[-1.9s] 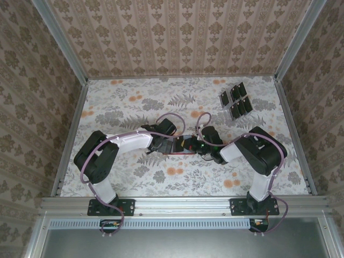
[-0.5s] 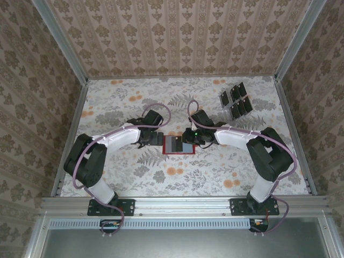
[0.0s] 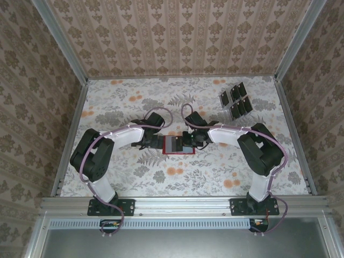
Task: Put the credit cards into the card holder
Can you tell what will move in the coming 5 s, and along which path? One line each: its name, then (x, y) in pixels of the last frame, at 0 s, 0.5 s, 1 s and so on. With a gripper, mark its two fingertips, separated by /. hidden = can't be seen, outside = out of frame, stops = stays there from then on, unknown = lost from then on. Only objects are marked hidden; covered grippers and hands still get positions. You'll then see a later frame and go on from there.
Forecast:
red card holder: (179, 145) (176, 146) (176, 146) (176, 145) (176, 145) (175, 144) (174, 144) stops
black credit card: (177, 144) (173, 144) (170, 144) (170, 144) (171, 144) (170, 143) (168, 142) (168, 142) (167, 142) stops
robot's right gripper: (183, 144)/(185, 144) (179, 145)/(180, 145) (174, 145)/(176, 145) (175, 143)/(176, 143) (176, 143)/(177, 143) (176, 145)/(177, 145) (174, 144)/(174, 144) stops

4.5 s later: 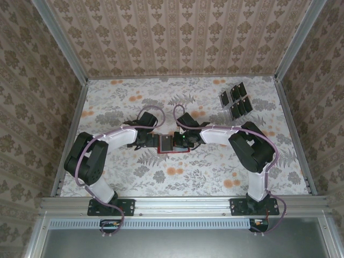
robot's right gripper: (174, 145)/(175, 145) (172, 144)/(173, 144) (168, 143)/(169, 143) (168, 142)/(169, 142) (169, 138)/(170, 138) (165, 138)/(167, 138) (171, 134)/(177, 134) (179, 144)/(186, 144) (177, 145)/(184, 146) stops

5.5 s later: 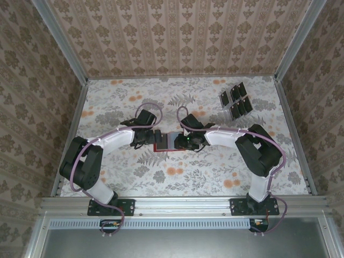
robot's left gripper: (139, 141)/(157, 138) (139, 141)/(157, 138) (139, 141)/(157, 138) (139, 141)/(157, 138) (138, 140)/(156, 138) (133, 140)/(151, 136) (124, 138)/(142, 132) (125, 138)/(142, 132) (129, 139)/(147, 135) (137, 137)/(155, 134) (137, 138)/(155, 135)
robot's right gripper: (176, 146)/(182, 147) (177, 147)/(183, 147) (177, 147)/(183, 147) (178, 146)/(181, 146) (174, 144)/(178, 144) (167, 138)/(172, 139) (154, 142)/(162, 143) (154, 138)/(161, 139) (200, 105)/(208, 107) (219, 98)/(227, 98) (225, 93)/(230, 92)

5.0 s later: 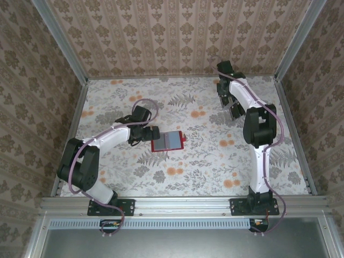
black credit card: (224, 99) (224, 99) (224, 99) (224, 99) (221, 100) (205, 111) (189, 121) (178, 130) (173, 137) (174, 139) (176, 139)
robot's left gripper: (137, 138)/(155, 135) (138, 139)/(156, 136) (138, 139)/(156, 136) (138, 138)/(156, 136) (138, 138)/(156, 136) (138, 137)/(156, 134) (135, 137)/(153, 135) (133, 140)/(151, 139) (134, 141)/(153, 140) (137, 140)/(156, 140) (140, 140)/(158, 142)
robot's right gripper: (225, 93)/(230, 92) (225, 92)/(229, 92) (228, 93)/(230, 93) (229, 92)/(229, 92) (229, 91)/(229, 91) (222, 79)/(223, 79) (202, 103)/(202, 103) (177, 133)/(177, 133) (175, 135)/(175, 135) (178, 136)/(178, 136) (178, 136)/(178, 136)

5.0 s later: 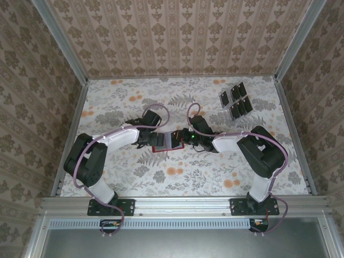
black credit card: (176, 139) (175, 139) (173, 138) (169, 136) (168, 137) (168, 138) (168, 139) (168, 139) (167, 139) stops
robot's right gripper: (178, 136)/(178, 136) (178, 136)/(178, 136) (176, 135)/(176, 135) (173, 133)/(173, 133) (172, 133)/(172, 133) (171, 134)/(171, 134) (172, 135)/(172, 135) (171, 136)/(171, 136) (170, 136)/(170, 136) (169, 136)/(169, 136) (166, 137)/(166, 137)

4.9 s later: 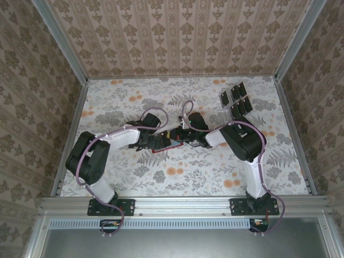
black credit card: (165, 139) (162, 140) (163, 141) (163, 142) (161, 142) (159, 142) (157, 143) (160, 143) (162, 144) stops
robot's left gripper: (136, 144)/(154, 145) (134, 144)/(153, 144) (130, 142)/(149, 140) (129, 146)/(147, 144) (129, 146)/(147, 144) (130, 146)/(148, 145) (130, 146)/(148, 145) (128, 144)/(147, 142) (131, 144)/(149, 142) (134, 145)/(152, 144) (134, 145)/(152, 144)
robot's right gripper: (167, 136)/(167, 136) (164, 138)/(165, 138) (163, 138)/(170, 140) (170, 136)/(171, 136) (168, 141)/(169, 141) (165, 143)/(166, 143) (162, 142)/(164, 142) (170, 142)/(171, 142) (172, 143)/(173, 143) (171, 142)/(172, 142) (166, 142)/(167, 142)

